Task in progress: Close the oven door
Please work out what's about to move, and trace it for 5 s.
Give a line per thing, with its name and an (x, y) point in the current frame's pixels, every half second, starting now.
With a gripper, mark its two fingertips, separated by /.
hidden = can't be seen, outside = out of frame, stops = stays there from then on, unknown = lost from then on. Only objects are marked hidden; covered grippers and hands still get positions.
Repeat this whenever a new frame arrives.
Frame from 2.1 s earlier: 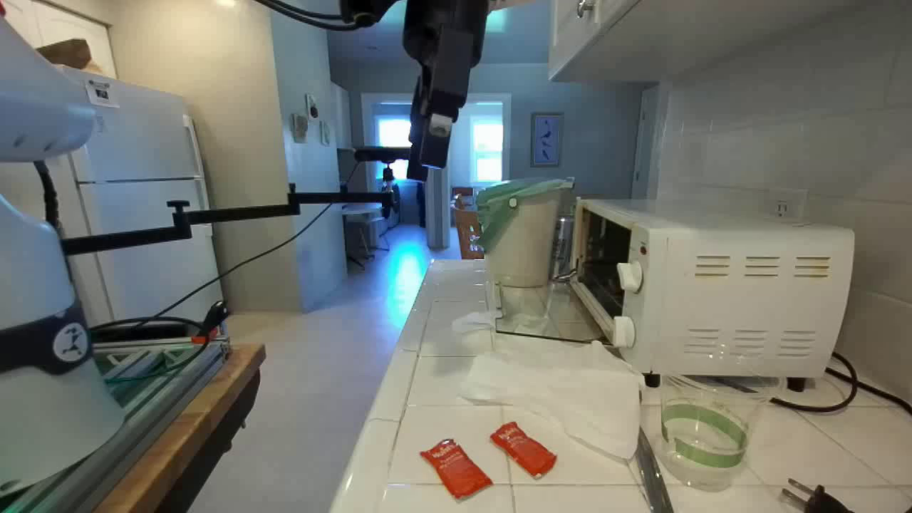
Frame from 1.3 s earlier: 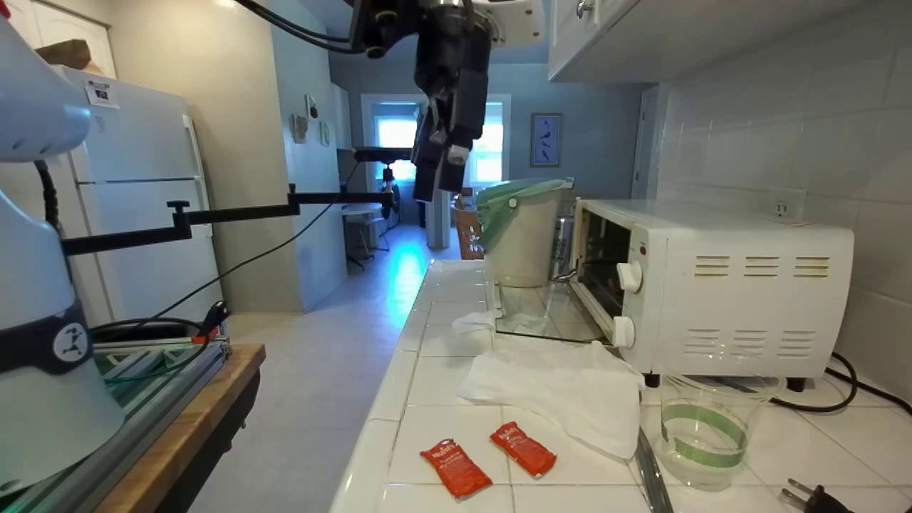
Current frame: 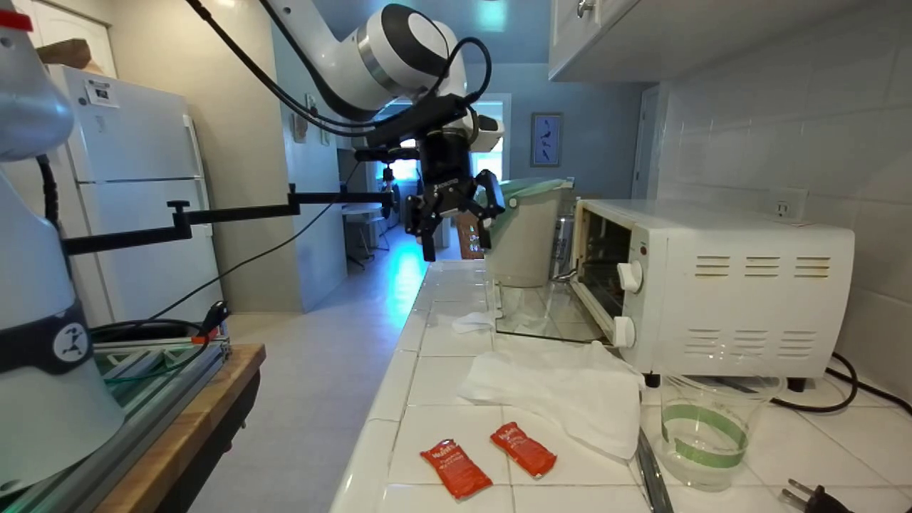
glass toaster oven door: (536, 305) (536, 305) (536, 305) (536, 305) (536, 305) (536, 305) (536, 305) (536, 304) (537, 300) (541, 292) (546, 284)
gripper: (487, 248)/(434, 261) (495, 255)/(443, 271) (506, 256)/(458, 279) (513, 260)/(468, 283) (515, 263)/(470, 287) (526, 266)/(483, 292) (532, 274)/(490, 300) (536, 272)/(496, 301) (537, 265)/(498, 295) (542, 243)/(505, 275) (549, 230)/(513, 265)

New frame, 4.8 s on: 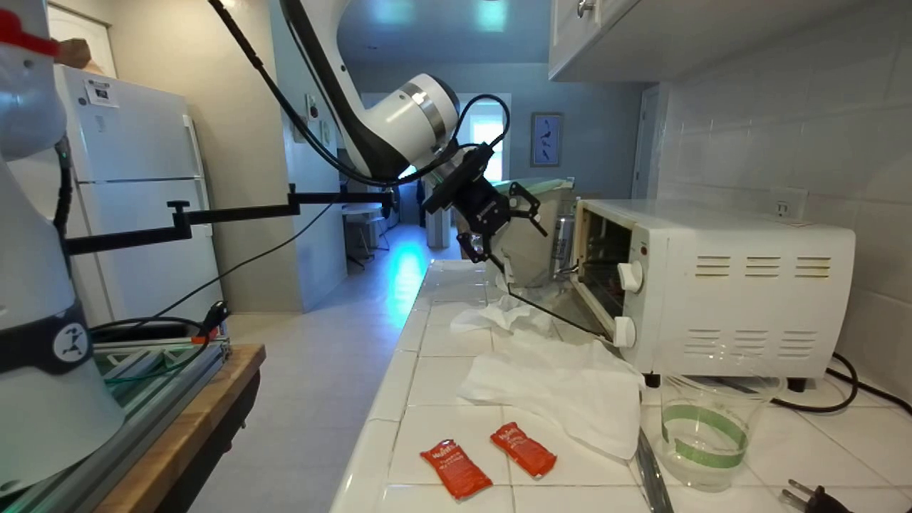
glass toaster oven door: (543, 288) (551, 279) (559, 270) (565, 267) (567, 265) (567, 265) (588, 260) (596, 260) stops
gripper: (545, 235)/(509, 269) (557, 218)/(521, 256) (565, 194)/(531, 235) (583, 196)/(545, 237) (585, 194)/(548, 235) (585, 195)/(545, 233) (583, 187)/(542, 223) (589, 189)/(546, 225) (553, 190)/(507, 213) (502, 175)/(458, 185) (481, 151)/(437, 160)

